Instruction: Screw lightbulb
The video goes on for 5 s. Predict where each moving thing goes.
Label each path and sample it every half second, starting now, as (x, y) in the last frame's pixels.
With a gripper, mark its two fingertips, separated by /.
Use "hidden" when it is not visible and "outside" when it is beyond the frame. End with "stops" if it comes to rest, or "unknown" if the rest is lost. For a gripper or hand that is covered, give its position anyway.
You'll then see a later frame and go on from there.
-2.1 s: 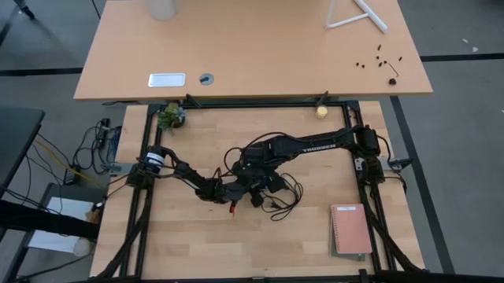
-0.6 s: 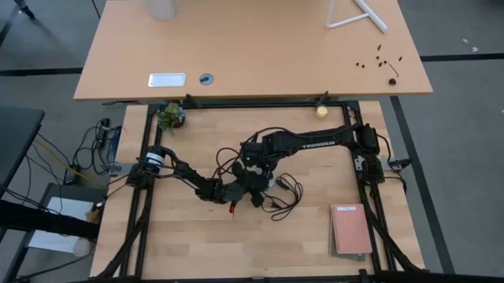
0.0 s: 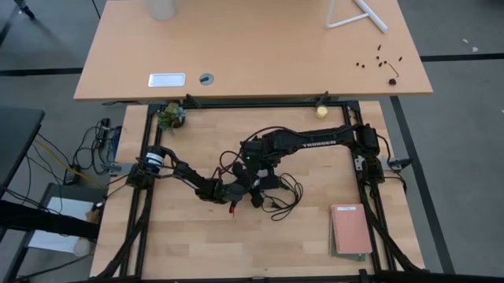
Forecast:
robot's right gripper: (264, 182)/(261, 162) (270, 183)/(254, 169) (265, 180)/(250, 168) (267, 183)/(252, 170) (265, 180)/(255, 171) (262, 179)/(257, 167) (260, 181)/(262, 169) (256, 175)/(267, 169) (254, 174)/(265, 166) (250, 169)/(265, 157) (264, 172)/(277, 155)

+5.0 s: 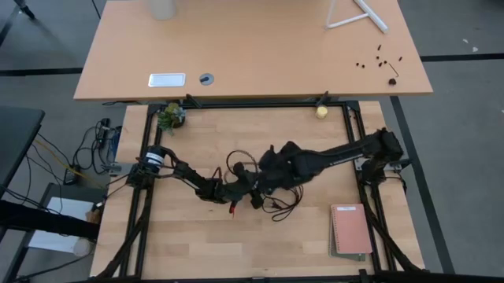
white light bulb: hidden hidden (265, 172) (267, 175) (267, 178) (269, 182) (268, 183) (268, 185) (269, 186) hidden hidden
round lamp socket base: (265, 182) (265, 182) (265, 182) (267, 185) (268, 187) (268, 191) stops
black power cord: (282, 198) (282, 198) (282, 198) (283, 200) (283, 202) (284, 206) stops
robot's left gripper: (263, 173)/(268, 181) (263, 173)/(268, 182) (264, 174)/(269, 183) (265, 178)/(269, 187) (265, 182)/(269, 191) (267, 186)/(270, 195) stops
robot's right gripper: (264, 172)/(277, 155) (276, 182)/(287, 161) (287, 192)/(298, 174) (280, 195)/(289, 178) (277, 191)/(282, 174) (271, 197)/(273, 178) (273, 200)/(273, 181) (276, 194)/(274, 174) (276, 198)/(273, 179) (272, 201)/(266, 182) (270, 202)/(264, 184)

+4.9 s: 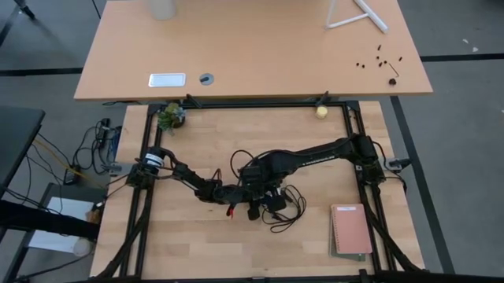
robot's right gripper: (270, 202)/(264, 183) (269, 199)/(265, 186) (265, 194)/(269, 180) (262, 191)/(271, 181) (261, 189)/(272, 181) (262, 192)/(274, 177) (260, 182)/(268, 164) (276, 192)/(269, 172) (285, 186)/(272, 171) (276, 189)/(259, 177) (277, 192)/(260, 182)

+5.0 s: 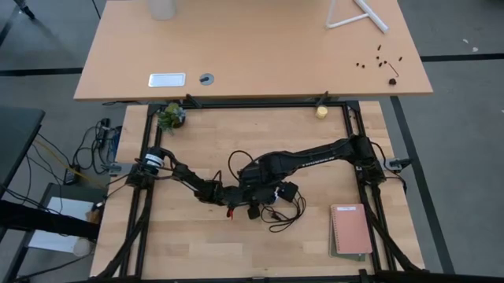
robot's right gripper: (277, 192)/(260, 182) (274, 191)/(262, 183) (271, 195)/(264, 183) (269, 198)/(271, 184) (263, 197)/(272, 187) (263, 200)/(272, 188) (263, 197)/(271, 179) (281, 190)/(277, 169) (284, 183)/(267, 172) (278, 190)/(260, 181) (273, 197)/(258, 187)

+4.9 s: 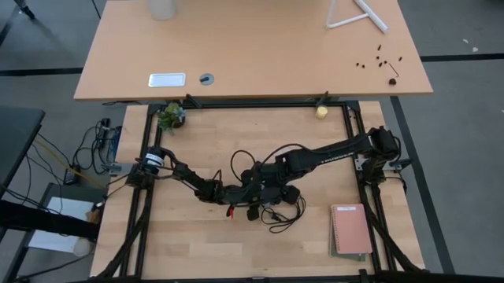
robot's right gripper: (274, 197)/(258, 185) (269, 197)/(260, 188) (265, 197)/(263, 184) (258, 194)/(266, 183) (258, 192)/(266, 177) (263, 185)/(269, 166) (277, 195)/(284, 176) (276, 198)/(280, 179) (268, 203)/(269, 183) (271, 213)/(272, 193) (274, 206)/(277, 187)

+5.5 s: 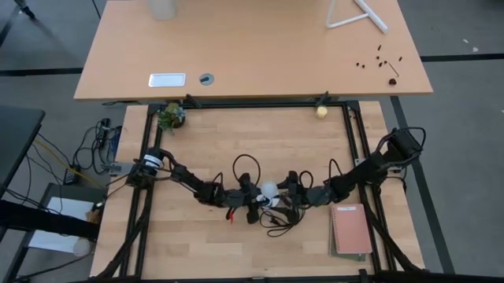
robot's right gripper: (269, 208)/(270, 189) (273, 210)/(277, 191) (268, 206)/(270, 187) (274, 218)/(275, 198) (268, 204)/(272, 185) (270, 220)/(270, 200) (277, 205)/(281, 185) (275, 201)/(276, 181) (266, 206)/(264, 186) (266, 205)/(264, 187) (266, 201)/(267, 187)

